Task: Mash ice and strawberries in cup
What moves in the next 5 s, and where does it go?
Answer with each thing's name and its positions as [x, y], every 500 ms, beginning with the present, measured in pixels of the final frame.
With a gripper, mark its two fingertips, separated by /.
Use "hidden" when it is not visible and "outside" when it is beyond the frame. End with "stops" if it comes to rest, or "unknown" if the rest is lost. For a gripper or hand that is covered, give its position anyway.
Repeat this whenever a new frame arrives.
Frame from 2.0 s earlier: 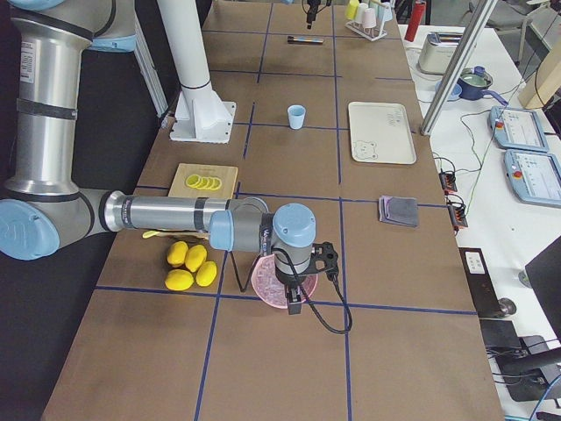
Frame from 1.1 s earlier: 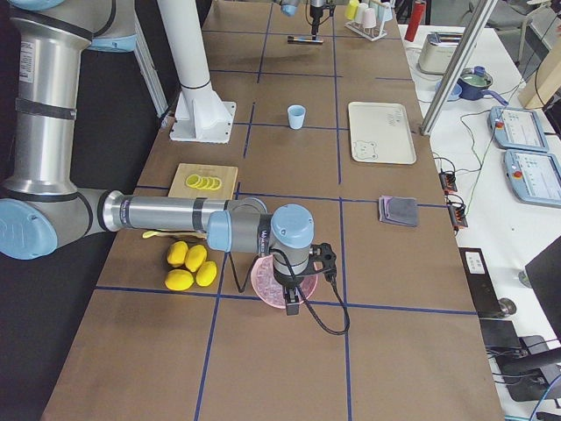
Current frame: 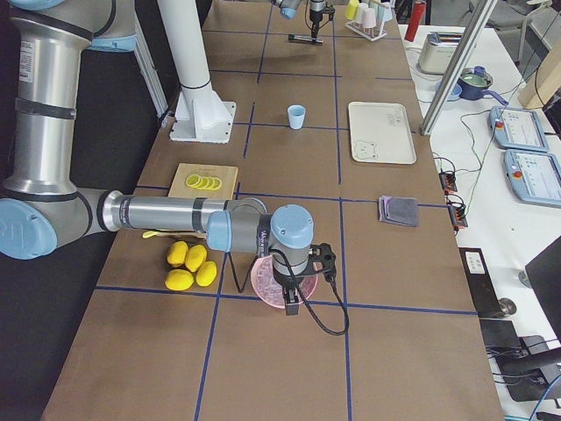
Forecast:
metal muddler: [306, 39] [319, 35] [332, 32] [333, 38] [330, 47] [311, 68] [301, 85] [304, 96] [305, 91] [305, 85] [306, 80]
robot's left gripper: [315, 42]/[314, 44] [324, 38]/[323, 40] [346, 32]/[343, 34] [350, 32]/[346, 33] [339, 42]/[333, 43] [315, 62]/[309, 62] [307, 75]/[300, 76] [310, 85]/[304, 86] [310, 90]/[304, 91] [312, 83]/[306, 83] [314, 73]/[308, 73]

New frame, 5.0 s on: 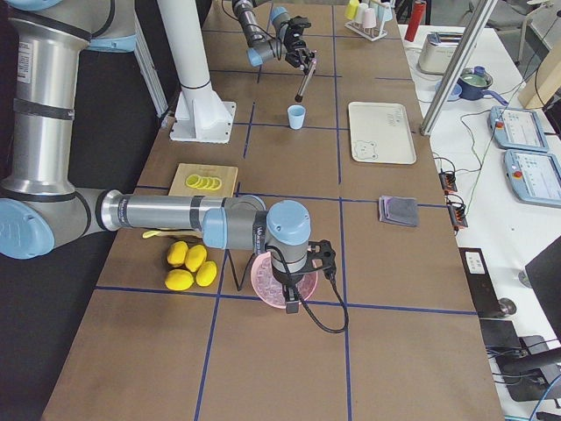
metal muddler: [306, 80] [301, 73] [304, 61] [307, 48] [310, 36] [310, 35] [308, 38] stops
robot's left gripper: [314, 72]/[308, 73] [312, 68]/[306, 70] [319, 65]/[315, 68] [326, 46]/[324, 50] [323, 35]/[322, 39] [317, 36]/[317, 39] [316, 37]/[316, 42] [320, 25]/[318, 36] outside outside outside

